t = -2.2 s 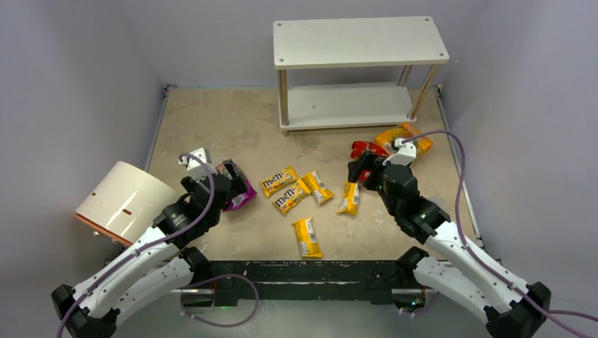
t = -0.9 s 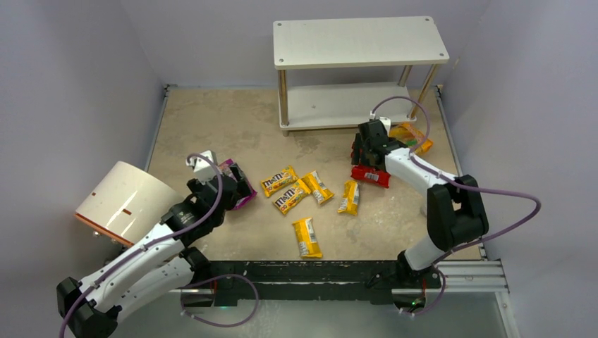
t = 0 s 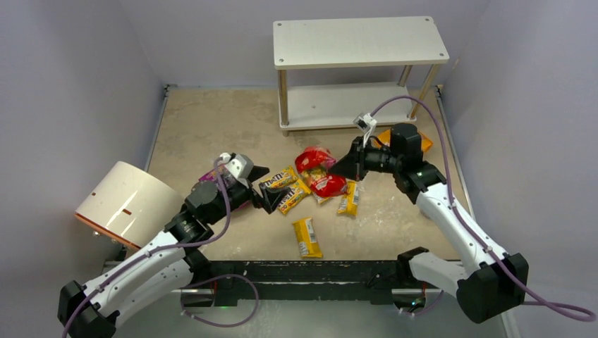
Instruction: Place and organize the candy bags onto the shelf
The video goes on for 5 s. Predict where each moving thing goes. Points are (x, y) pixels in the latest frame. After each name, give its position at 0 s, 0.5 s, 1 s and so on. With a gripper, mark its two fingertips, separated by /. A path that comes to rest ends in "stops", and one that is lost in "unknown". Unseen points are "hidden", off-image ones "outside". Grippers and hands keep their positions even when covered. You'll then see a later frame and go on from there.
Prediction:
red candy bag: (320, 173) (312, 201) (312, 217) (311, 226) (308, 231) (308, 206) (293, 178) (286, 166) (291, 172) (294, 174) (306, 173)
robot's left gripper: (270, 169)/(290, 188) (293, 195)/(293, 230) (281, 187)/(287, 223) (299, 200)/(293, 237) (302, 219)/(295, 236) (298, 207)/(298, 213) (283, 178)/(286, 179) (283, 166)/(284, 166) (282, 172)/(282, 174) (282, 171)/(283, 173) (244, 152)/(263, 152)
robot's right gripper: (329, 168)/(330, 168) (314, 201)/(314, 201) (319, 215)/(319, 215) (318, 228)/(317, 228) (313, 224)/(312, 223) (308, 196)/(317, 174) (314, 176)/(332, 163) (317, 177)/(323, 168) (302, 180)/(301, 165) (305, 175)/(305, 172) (313, 173)/(314, 172)

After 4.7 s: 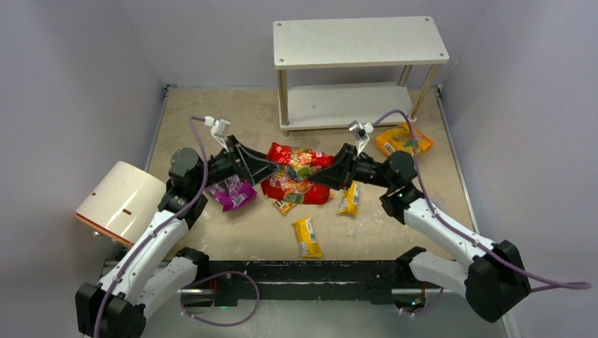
red candy bag: (297, 175) (314, 164) (331, 123) (313, 102) (306, 103) stops
purple candy bag: (229, 185) (229, 185) (229, 185) (229, 185) (229, 185) (229, 185) (229, 185) (229, 185) (230, 183) (243, 181) (273, 177)
robot's left gripper: (272, 157)/(280, 164) (231, 161)/(253, 155) (228, 171)/(251, 164) (225, 177)/(248, 168) (222, 183)/(246, 173) (221, 188)/(245, 177) (214, 195)/(238, 181) (214, 204)/(233, 191) (221, 199)/(229, 192) (236, 188)/(238, 187) (265, 185)/(267, 185)
robot's right gripper: (308, 176)/(308, 173) (328, 164)/(331, 165) (337, 123)/(339, 126) (317, 104)/(318, 107) (307, 107)/(308, 110) (302, 105)/(311, 123) (306, 118)/(322, 131) (320, 137)/(339, 143) (332, 150)/(352, 153) (333, 163)/(354, 165) (329, 179)/(347, 181)

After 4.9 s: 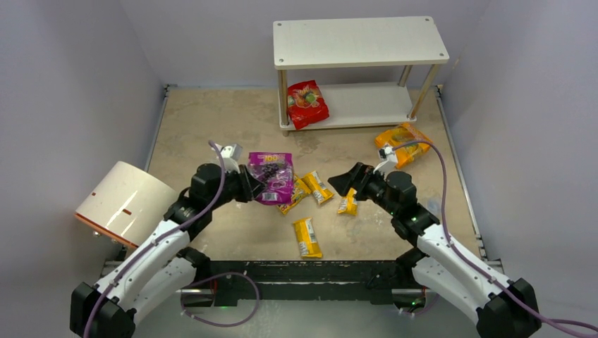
purple candy bag: (271, 177) (290, 177) (308, 177) (314, 184) (313, 197) (310, 186) (298, 157) (279, 148) (277, 152) (281, 157) (284, 161)
robot's left gripper: (265, 185)/(267, 185) (291, 186)/(292, 188) (300, 184)/(301, 187) (277, 170)/(292, 191) (296, 184)/(305, 201) (300, 178)/(301, 180) (282, 146)/(284, 146) (263, 142)/(265, 141) (266, 147)/(268, 145) (267, 150)/(269, 148) (265, 150)/(269, 143)
robot's right gripper: (329, 179)/(347, 181) (321, 188)/(335, 182) (312, 180)/(319, 173) (317, 180)/(319, 177) (315, 200)/(316, 195) (314, 190)/(318, 176) (320, 178)/(331, 167) (326, 173)/(345, 146) (292, 189)/(303, 159) (279, 180)/(290, 152) (278, 168)/(284, 156)

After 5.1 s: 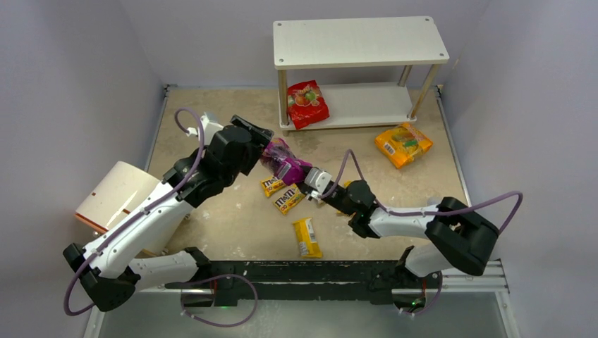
purple candy bag: (285, 162) (343, 147) (360, 120) (362, 105) (363, 100) (359, 99) (354, 104) (346, 102) stops
robot's left gripper: (257, 152)/(270, 132) (222, 154)/(244, 135) (219, 172)/(244, 157) (210, 185)/(235, 170) stops
robot's right gripper: (285, 169)/(289, 163) (339, 153)/(344, 153) (359, 121)/(362, 124) (361, 106)/(364, 109) (363, 100)/(365, 103) (359, 102)/(360, 105) (353, 104)/(353, 113) (341, 99)/(341, 112) (338, 93)/(340, 110) (337, 102)/(346, 121) (326, 105)/(344, 112)

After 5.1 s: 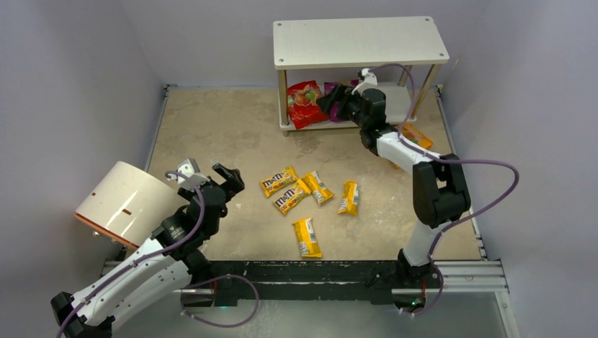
orange candy bag: (404, 144) (404, 144) (404, 144) (404, 144) (404, 144) (404, 144) (402, 144) (394, 145) (388, 123) (387, 114) (391, 118)
robot's left gripper: (213, 185)/(237, 170) (215, 185)/(239, 171) (214, 186)/(238, 173) (215, 186)/(239, 173) (221, 184)/(246, 173) (225, 184)/(250, 174) stops
robot's right gripper: (319, 101)/(338, 104) (309, 109)/(328, 106) (305, 113)/(324, 108) (319, 111)/(343, 109) (404, 145)/(420, 163) (404, 149)/(414, 165) (408, 151)/(409, 153) (399, 139)/(399, 139) (393, 116)/(393, 116) (395, 107)/(395, 107) (394, 104)/(406, 101)

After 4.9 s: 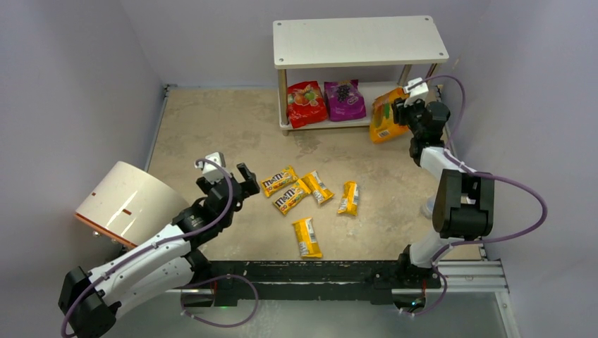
orange candy bag: (391, 116) (398, 131) (400, 134) (400, 134) (400, 134) (400, 131) (397, 122) (395, 114) (397, 99) (390, 99) (389, 97)
robot's right gripper: (393, 104)/(403, 100) (404, 106)/(428, 106) (402, 144)/(418, 162) (398, 151)/(402, 168) (400, 144)/(401, 153) (401, 140)/(401, 140) (402, 121)/(402, 121) (399, 103)/(399, 103) (400, 98)/(400, 98) (396, 105)/(396, 105) (394, 100)/(397, 111)

